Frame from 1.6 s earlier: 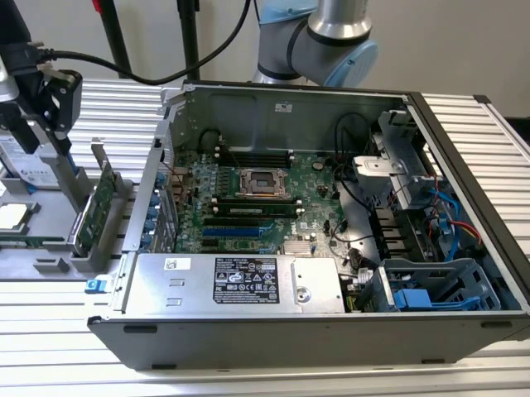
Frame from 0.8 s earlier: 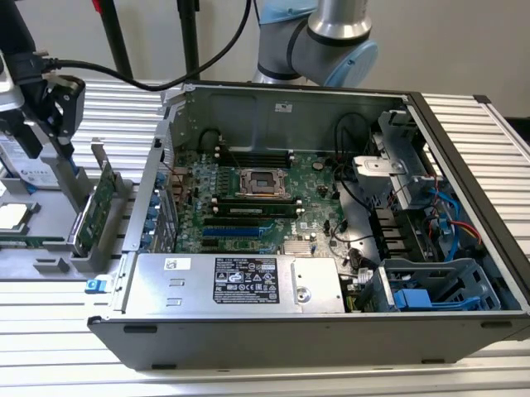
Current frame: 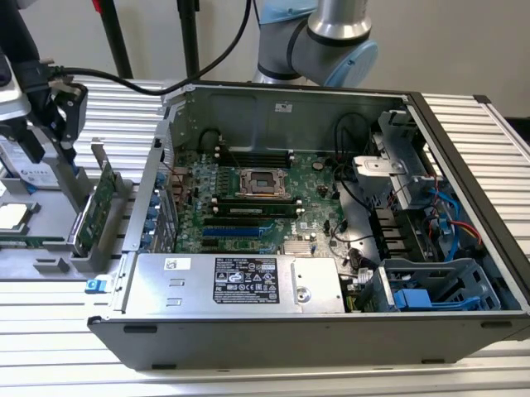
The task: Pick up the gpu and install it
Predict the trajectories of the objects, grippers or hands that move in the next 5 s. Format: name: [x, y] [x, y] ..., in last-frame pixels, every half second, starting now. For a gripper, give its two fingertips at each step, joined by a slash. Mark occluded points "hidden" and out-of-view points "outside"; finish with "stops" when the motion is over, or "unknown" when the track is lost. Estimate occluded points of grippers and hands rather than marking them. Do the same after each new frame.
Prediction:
gripper: [86, 152]/[12, 149] [87, 154]/[13, 152] [88, 156]/[14, 154] [89, 158]/[15, 156] [90, 160]/[17, 159] [91, 163]/[18, 161] [92, 165]/[20, 164] [92, 167]/[21, 166] [94, 170]/[23, 169] [95, 174]/[25, 172] [96, 177]/[27, 175]

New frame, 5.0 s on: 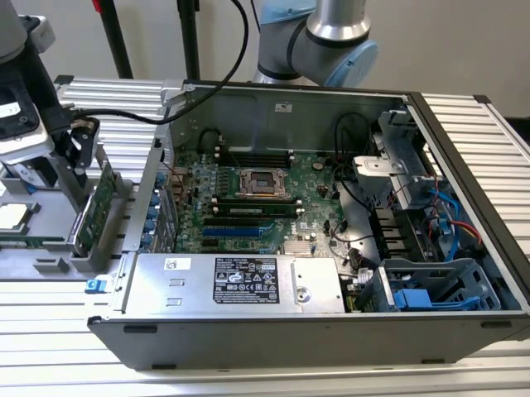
gripper: [96, 177]/[27, 175] [97, 180]/[28, 178] [98, 183]/[30, 181] [98, 185]/[31, 184] [98, 188]/[31, 186] [99, 190]/[33, 188] [100, 192]/[34, 190] [100, 195]/[35, 192] [101, 197]/[36, 194] [101, 199]/[37, 196] [102, 201]/[38, 198]

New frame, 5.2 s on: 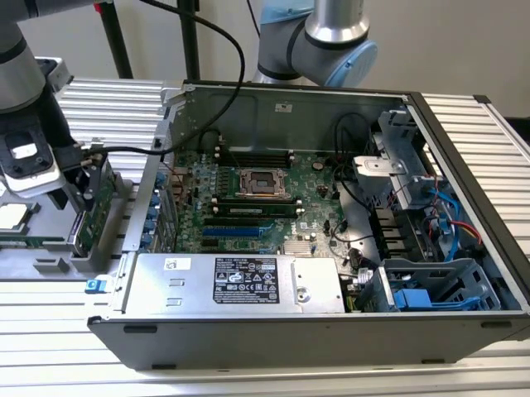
gripper: [102, 202]/[39, 199] [103, 204]/[40, 201] [104, 205]/[41, 203] [105, 207]/[42, 205] [106, 209]/[44, 206] [106, 211]/[45, 208] [107, 213]/[46, 210] [108, 214]/[47, 212] stops

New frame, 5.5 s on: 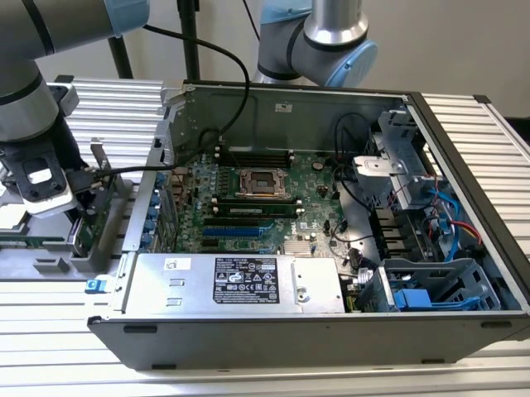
gripper: [82, 221]/[82, 221] [82, 221]/[82, 221] [82, 221]/[82, 221] [81, 220]/[81, 220] [80, 218]/[80, 218] [79, 216]/[79, 216] [78, 214]/[78, 214] [78, 214]/[78, 214] stops

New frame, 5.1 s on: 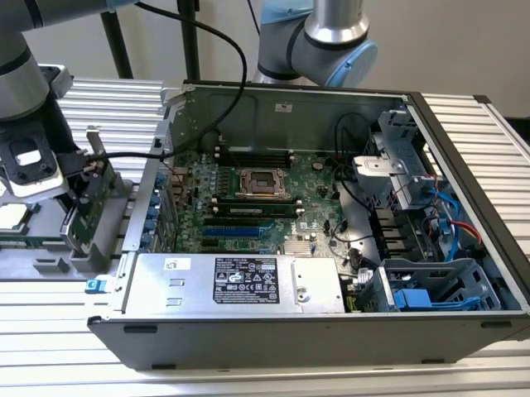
green graphics card: [88, 200] [87, 199] [86, 197] [85, 196] [85, 194] [84, 193] [83, 192] [82, 190] [81, 189] stops
gripper: [76, 210]/[76, 210] [75, 209]/[75, 209] [74, 207]/[74, 207] [73, 205]/[73, 205] [73, 204]/[73, 204] [72, 203]/[72, 203] [71, 201]/[71, 201] [70, 199]/[70, 199] [69, 197]/[69, 197] [68, 195]/[68, 195] [67, 193]/[67, 193]

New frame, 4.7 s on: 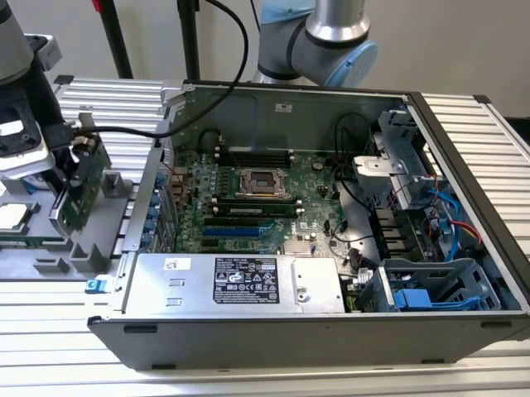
green graphics card: [79, 186] [78, 184] [77, 182] [76, 180] [75, 178] [73, 175] [72, 173] [71, 170] [69, 167] [68, 164] [66, 161]
gripper: [68, 194]/[68, 194] [67, 192]/[67, 192] [65, 189]/[65, 189] [64, 187]/[64, 187] [63, 184]/[63, 184] [61, 181]/[61, 181] [60, 179]/[60, 179] [59, 176]/[59, 176] [57, 174]/[57, 174] [56, 171]/[56, 171] [54, 168]/[54, 168]

